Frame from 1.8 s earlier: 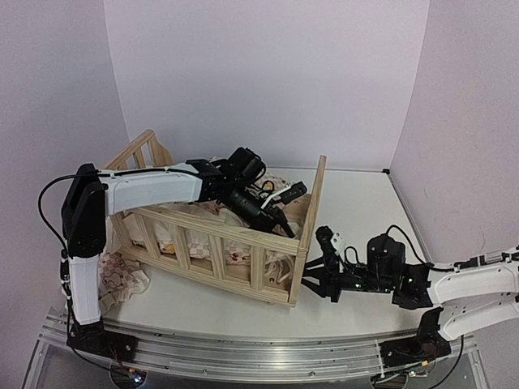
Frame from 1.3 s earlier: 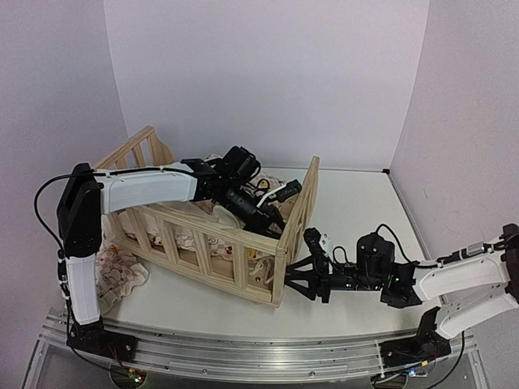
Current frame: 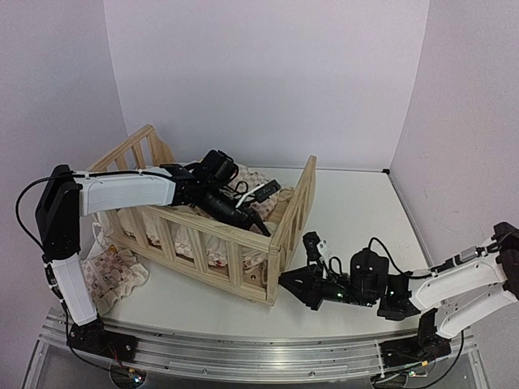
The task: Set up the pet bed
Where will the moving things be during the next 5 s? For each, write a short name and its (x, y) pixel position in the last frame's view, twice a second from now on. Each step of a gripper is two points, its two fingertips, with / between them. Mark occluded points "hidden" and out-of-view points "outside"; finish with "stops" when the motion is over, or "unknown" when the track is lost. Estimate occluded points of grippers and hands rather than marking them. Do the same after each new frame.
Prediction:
robot's right gripper: (279, 279)/(281, 276) (274, 278)/(279, 272) (270, 276)/(274, 271) (281, 266)/(282, 266) (299, 264)/(299, 264) (276, 275)/(281, 270) (271, 270)/(278, 265) (272, 272)/(276, 270) (277, 269)/(277, 269) (290, 272)/(291, 272) (290, 265)/(290, 265)

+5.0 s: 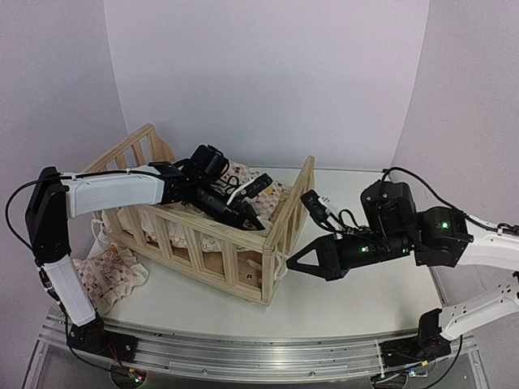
robot's left gripper: (267, 236)/(267, 236) (265, 237)/(265, 237) (265, 236)/(265, 236) (265, 236)/(265, 236) (262, 235)/(262, 235) (264, 239)/(264, 239) (261, 235)/(261, 235) (261, 235)/(261, 235) (261, 234)/(261, 235) (262, 229)/(260, 238) (242, 160)/(243, 175)
robot's right gripper: (288, 265)/(289, 265) (310, 280)/(317, 280) (299, 304)/(313, 300) (289, 286)/(295, 284) (311, 264)/(312, 263) (325, 284)/(326, 284) (324, 275)/(336, 272) (297, 293)/(308, 291) (281, 283)/(284, 282) (280, 279)/(280, 279) (268, 269)/(268, 268)

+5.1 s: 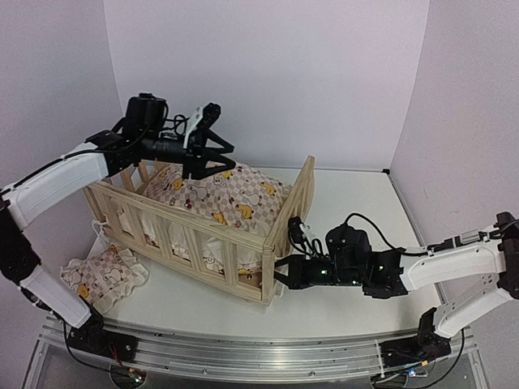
wooden pet bed frame: (198, 220) (192, 214) (189, 210) (188, 209) stops
duck-print mattress with white ties: (204, 210) (200, 204) (198, 201) (196, 200) (196, 199) stops
robot's left gripper: (233, 151)/(235, 166) (185, 243)/(180, 265) (213, 289)/(211, 305) (222, 270)/(224, 282) (224, 270)/(225, 279) (220, 265)/(222, 271) (221, 265)/(224, 273) (222, 268)/(222, 268) (211, 270)/(211, 270) (216, 271)/(216, 272) (215, 265)/(217, 272)
robot's right gripper: (267, 269)/(268, 269) (254, 268)/(254, 268) (243, 265)/(244, 265) (238, 265)/(239, 265) (233, 263)/(233, 263) (233, 263)/(234, 264) (231, 260)/(231, 261) (227, 265)/(236, 270) (230, 273)/(243, 274) (238, 285)/(244, 269) (243, 274)/(242, 264)

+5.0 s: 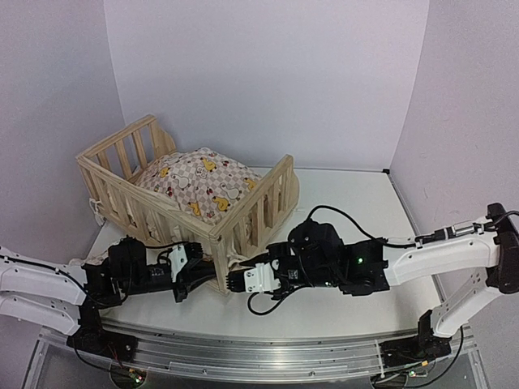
robot's left gripper: (214, 265)/(217, 272) (209, 264)/(212, 273) (211, 265)/(214, 274) (211, 266)/(214, 275) (211, 265)/(215, 277) (213, 263)/(216, 271) (216, 264)/(216, 264) (203, 264)/(203, 264) (208, 277)/(208, 277) (198, 276)/(198, 276) (200, 289)/(200, 289)
robot's right gripper: (243, 273)/(242, 263) (241, 270)/(239, 259) (234, 270)/(233, 259) (230, 263)/(230, 263) (221, 257)/(221, 256) (221, 267)/(221, 266) (221, 268)/(221, 262) (231, 275)/(235, 257) (245, 291)/(252, 276) (223, 310)/(230, 292) (199, 302)/(208, 285)

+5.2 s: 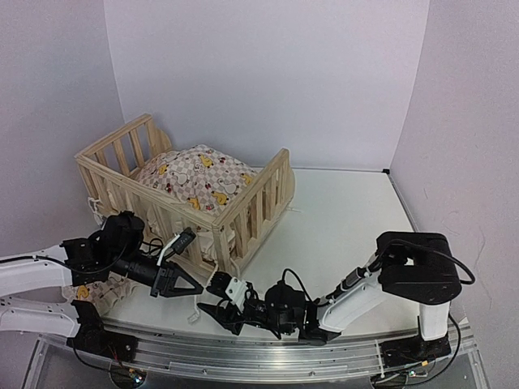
robot's left gripper: (201, 289)/(201, 289) (207, 295)/(207, 295) (212, 286)/(212, 286) (212, 284)/(212, 285) (216, 277)/(220, 285) (213, 281)/(215, 290) (219, 294)/(220, 296) (217, 288)/(217, 288) (214, 278)/(214, 278) (214, 278)/(214, 278) (219, 290)/(219, 290)
robot's right gripper: (199, 304)/(207, 289) (237, 305)/(249, 291) (245, 295)/(259, 281) (247, 294)/(247, 293) (228, 314)/(228, 313) (209, 312)/(210, 311) (208, 312)/(209, 311) (213, 314)/(222, 306) (221, 304)/(237, 295) (222, 297)/(229, 294) (228, 304)/(229, 303)

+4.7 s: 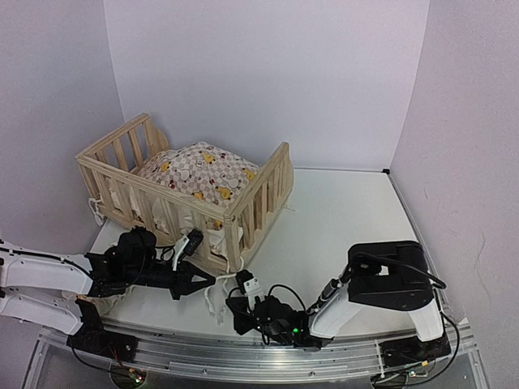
robot's left gripper: (213, 280)/(213, 280) (218, 290)/(222, 297) (221, 286)/(226, 291) (225, 280)/(230, 282) (214, 274)/(222, 273) (198, 258)/(205, 265) (209, 271)/(206, 290) (209, 258)/(204, 268) (215, 266)/(211, 275) (216, 264)/(216, 264) (208, 271)/(208, 271)
robot's right gripper: (228, 300)/(229, 300) (223, 308)/(224, 308) (224, 317)/(225, 317) (224, 316)/(224, 315) (226, 313)/(227, 313) (224, 310)/(224, 310) (222, 308)/(222, 308) (218, 307)/(219, 307) (218, 307)/(219, 307) (218, 307)/(219, 307) (223, 267)/(224, 267)

